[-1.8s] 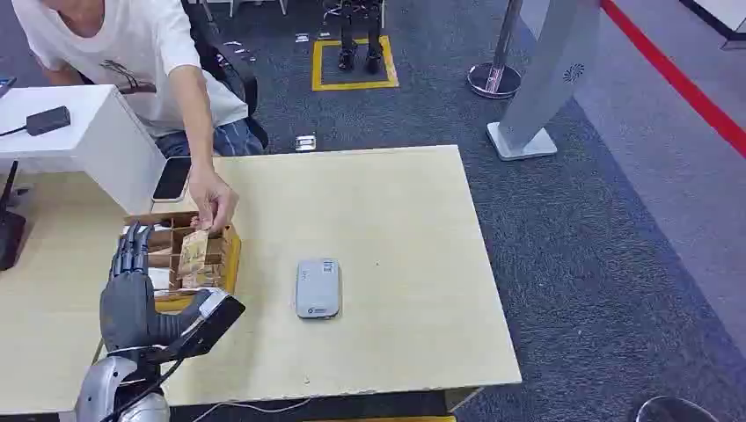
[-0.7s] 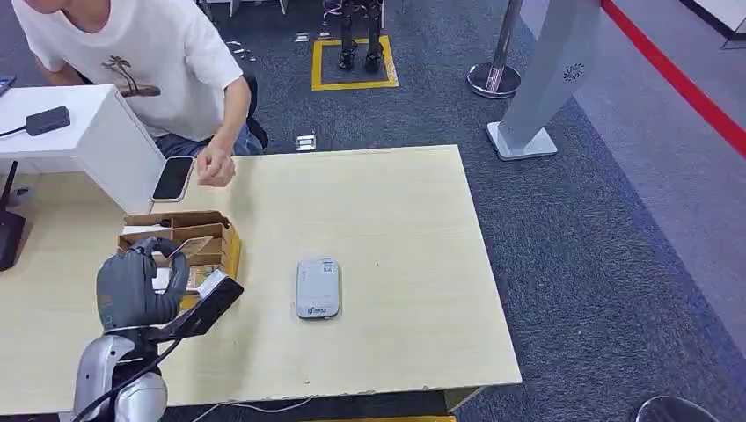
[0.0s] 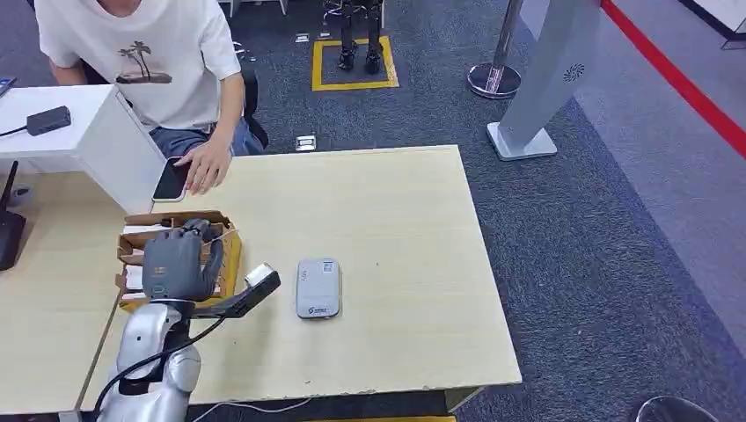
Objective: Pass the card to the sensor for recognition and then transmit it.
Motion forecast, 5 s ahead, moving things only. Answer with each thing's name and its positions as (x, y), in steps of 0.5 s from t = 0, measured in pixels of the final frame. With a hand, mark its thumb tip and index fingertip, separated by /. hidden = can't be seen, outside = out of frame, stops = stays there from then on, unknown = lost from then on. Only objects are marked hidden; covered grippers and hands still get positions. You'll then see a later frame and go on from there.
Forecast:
yellow printed card: (217, 237) (264, 255) (279, 260) (271, 257) (247, 248) (159, 220) (122, 205) (158, 195) (218, 182) stops
left robot hand: (217, 241)/(213, 232) (267, 260)/(266, 249) (280, 265)/(279, 254) (269, 262)/(267, 252) (242, 254)/(239, 246) (155, 227)/(151, 220) (117, 214)/(112, 208) (142, 225)/(123, 196) (186, 247)/(146, 178) (198, 275)/(172, 205) (209, 304)/(199, 232)
human hand on the right: (176, 164)/(186, 189) (179, 161)/(186, 190) (180, 159)/(186, 190) (179, 157)/(186, 190) (174, 161)/(181, 191) (150, 183)/(155, 197) (140, 189)/(142, 195) (163, 177)/(168, 186) (204, 161)/(213, 176) (202, 164)/(210, 181) (199, 168)/(206, 187)

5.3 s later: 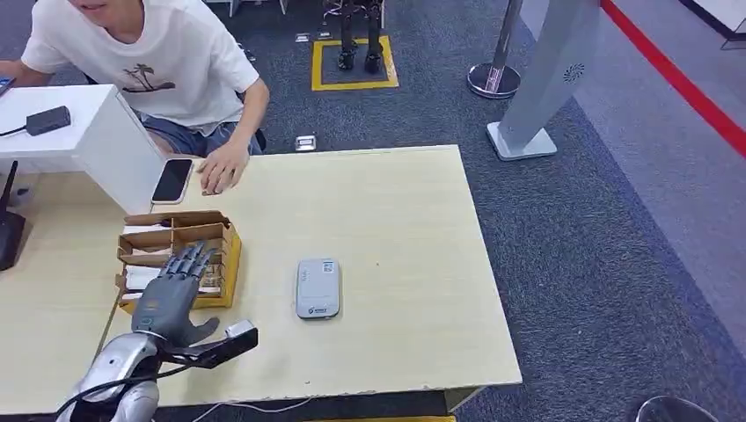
left robot hand: (216, 321)/(214, 248) (206, 335)/(205, 263) (200, 339)/(197, 267) (193, 334)/(185, 263) (189, 323)/(177, 254) (192, 308)/(178, 239) (193, 289)/(190, 265) (194, 283)/(194, 273) (194, 283)/(190, 264) (196, 283)/(183, 249) (209, 296)/(194, 227)
human hand on the right: (198, 170)/(204, 190) (198, 170)/(204, 190) (198, 170)/(204, 190) (198, 170)/(204, 190) (198, 170)/(204, 190) (198, 170)/(204, 190) (198, 170)/(204, 190) (198, 170)/(204, 190) (199, 180)/(206, 197) (200, 196)/(210, 209) (217, 277)/(223, 297)

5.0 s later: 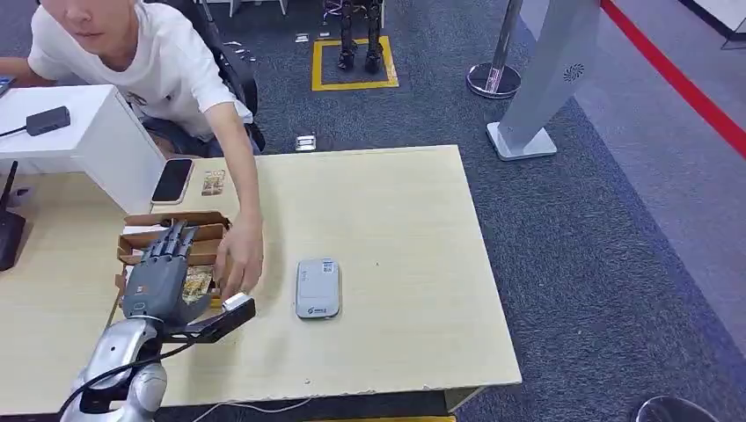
left robot hand: (209, 296)/(194, 227) (206, 291)/(195, 224) (206, 293)/(193, 223) (203, 285)/(190, 214) (199, 272)/(185, 198) (196, 259)/(181, 182) (210, 259)/(197, 183) (214, 262)/(204, 187) (217, 299)/(212, 226) (220, 335)/(216, 264) (213, 341)/(209, 270)
human hand on the right: (217, 277)/(223, 297) (210, 283)/(211, 295) (208, 287)/(212, 299) (206, 286)/(210, 298) (199, 283)/(206, 294) (190, 278)/(201, 289) (209, 264)/(218, 284) (232, 193)/(236, 204) (212, 179)/(217, 193) stops

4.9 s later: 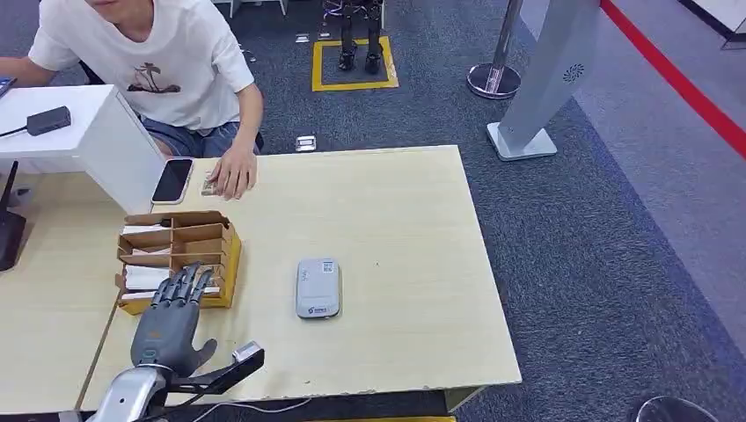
left robot hand: (213, 342)/(210, 270) (211, 340)/(207, 270) (203, 329)/(196, 261) (204, 318)/(198, 248) (207, 324)/(202, 255) (200, 335)/(192, 267) (195, 335)/(185, 267) (191, 312)/(179, 247) (195, 300)/(188, 261) (198, 288)/(196, 275) (196, 286)/(196, 275)

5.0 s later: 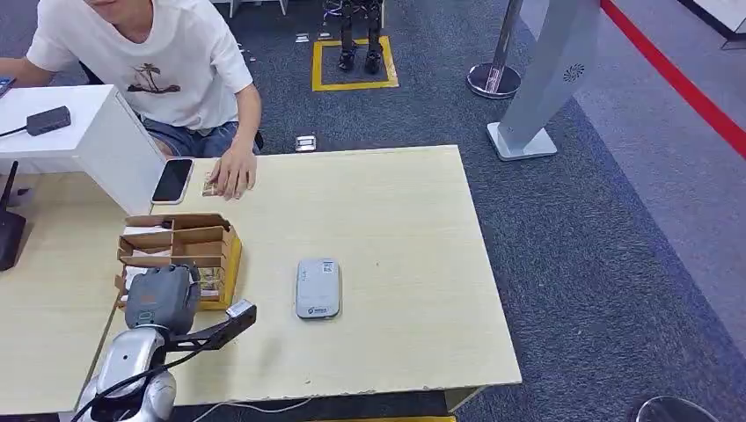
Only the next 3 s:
yellow printed card: (200, 280) (189, 264) (178, 248) (167, 232) (138, 203) (133, 190) (165, 168)
left robot hand: (196, 286)/(196, 275) (187, 269)/(186, 258) (179, 253)/(177, 241) (170, 237)/(168, 224) (141, 207)/(137, 195) (132, 195)/(128, 183) (150, 201)/(131, 160)
human hand on the right: (210, 180)/(217, 194) (209, 179)/(217, 193) (209, 179)/(217, 193) (209, 178)/(217, 192) (158, 183)/(161, 195) (147, 181)/(143, 192) (175, 156)/(177, 164)

